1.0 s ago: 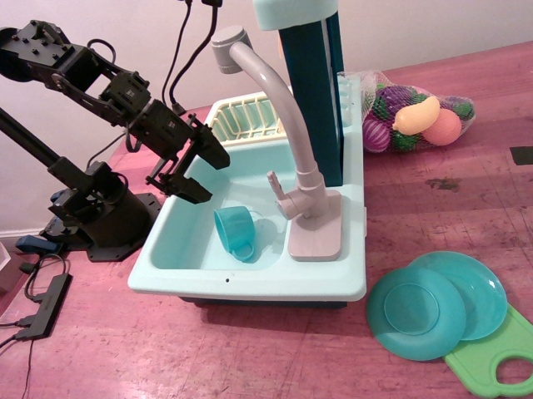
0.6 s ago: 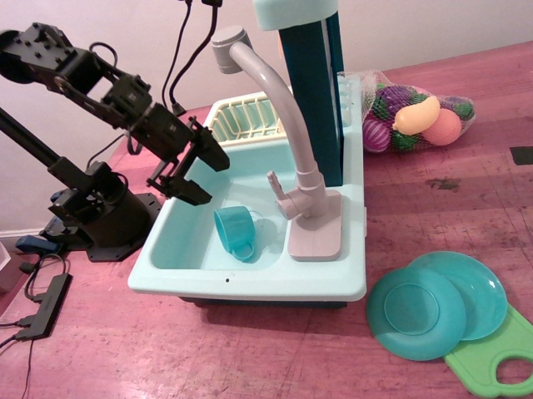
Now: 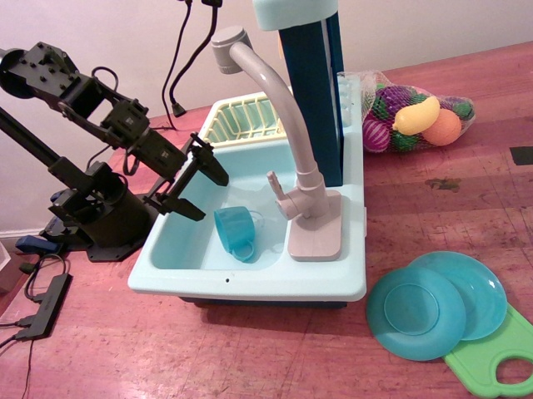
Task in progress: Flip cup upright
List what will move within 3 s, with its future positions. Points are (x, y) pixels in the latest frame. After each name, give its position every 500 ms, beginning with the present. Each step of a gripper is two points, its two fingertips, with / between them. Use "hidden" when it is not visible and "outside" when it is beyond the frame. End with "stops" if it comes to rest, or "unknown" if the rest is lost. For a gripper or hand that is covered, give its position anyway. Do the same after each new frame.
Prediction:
black robot gripper: (202, 217)/(226, 183) (219, 232)/(244, 204) (236, 229)/(251, 218) (231, 198)/(240, 173) (224, 156)/(232, 124) stops

